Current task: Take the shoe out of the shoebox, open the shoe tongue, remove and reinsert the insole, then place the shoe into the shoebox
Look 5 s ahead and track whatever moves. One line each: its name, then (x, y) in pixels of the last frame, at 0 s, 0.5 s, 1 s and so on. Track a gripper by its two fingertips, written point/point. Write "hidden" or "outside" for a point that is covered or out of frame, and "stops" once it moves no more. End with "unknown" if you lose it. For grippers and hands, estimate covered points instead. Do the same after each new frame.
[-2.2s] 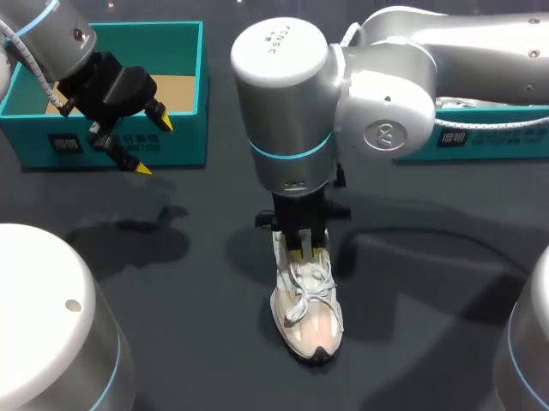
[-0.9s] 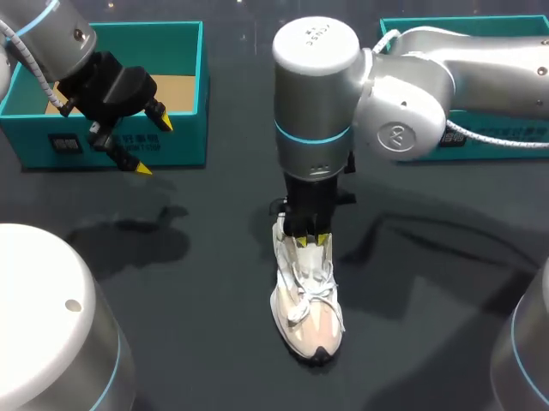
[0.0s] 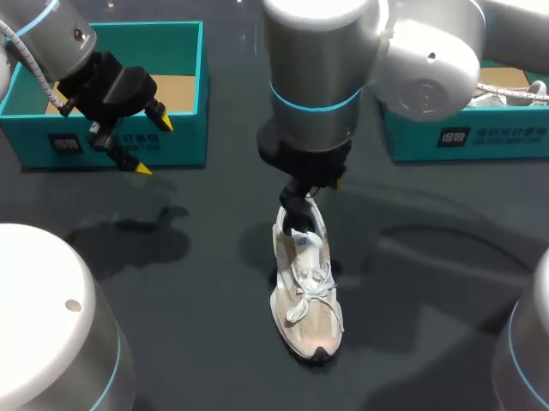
beige and white sneaker: (306, 281) (306, 281) (306, 281) (306, 281) (306, 281) (306, 281) (307, 279) (310, 275) (312, 271) (329, 244) (357, 203)
robot's right gripper: (300, 231)/(328, 192) (310, 225)/(314, 180) (304, 224)/(303, 176) (302, 218)/(294, 174) (300, 220)/(291, 179) (296, 226)/(287, 188) (297, 230)/(288, 193) (295, 226)/(289, 202) (295, 216)/(294, 209) (320, 174)/(318, 167) (334, 142)/(332, 134)

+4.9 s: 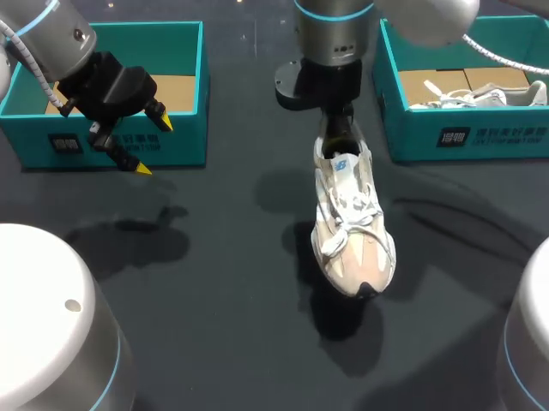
beige and white sneaker: (351, 210) (387, 169) (437, 103) (460, 67) (502, 21) (516, 16) (531, 15) (517, 21) (502, 19) (491, 17) (480, 15)
robot's right gripper: (334, 142)/(331, 134) (364, 105)/(361, 97) (409, 48)/(406, 40) (445, 7)/outside outside outside outside outside outside outside outside

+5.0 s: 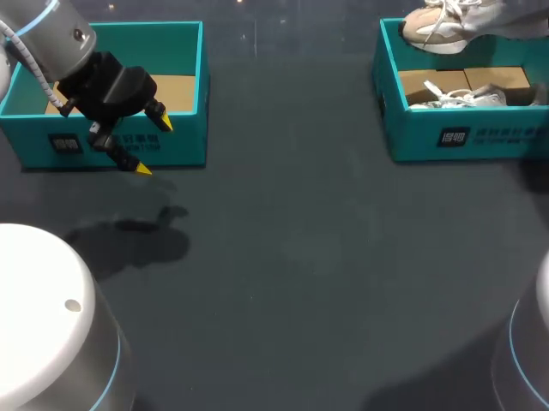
beige and white sneaker: (480, 15) (483, 18) (487, 32) (481, 40) (476, 47) (471, 53) (469, 58) (467, 64) (465, 68) stops
robot's right gripper: outside outside outside outside (542, 34)/outside (532, 42)/(541, 39) (529, 51)/(537, 49) (526, 55)/(533, 53) (520, 67)/(528, 65) (515, 70)/(522, 68) (507, 69)/(524, 65)

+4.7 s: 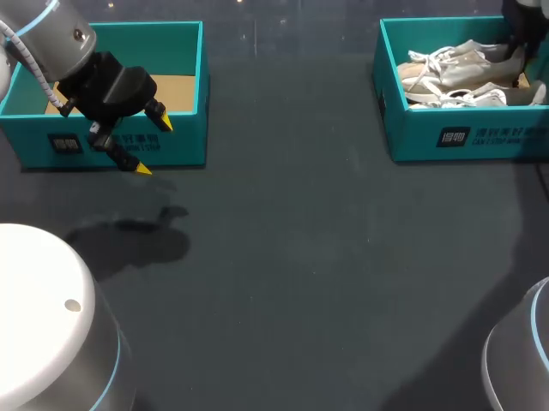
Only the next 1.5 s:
robot's left gripper: (166, 134)/(148, 173) (166, 134)/(148, 173) (166, 134)/(148, 173) (148, 112)/(141, 152)
robot's right gripper: (514, 70)/(521, 69) (504, 65)/(525, 60) (494, 47)/(531, 39) (489, 36)/(529, 26)

